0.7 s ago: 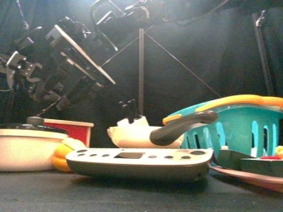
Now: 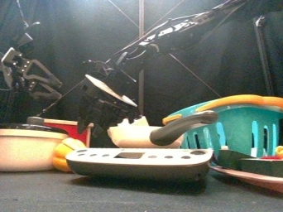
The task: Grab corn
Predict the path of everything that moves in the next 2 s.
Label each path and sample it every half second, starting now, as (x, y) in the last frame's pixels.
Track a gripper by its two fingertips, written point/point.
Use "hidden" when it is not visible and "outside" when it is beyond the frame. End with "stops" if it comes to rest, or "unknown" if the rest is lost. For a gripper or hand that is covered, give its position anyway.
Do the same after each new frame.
cream pot with black lid: (27, 146) (25, 146) (26, 141) (27, 136) (17, 141)
right gripper: (80, 134)/(97, 144) (69, 141)/(87, 149) (66, 142)/(85, 150) (64, 143)/(84, 151) (62, 144)/(83, 152)

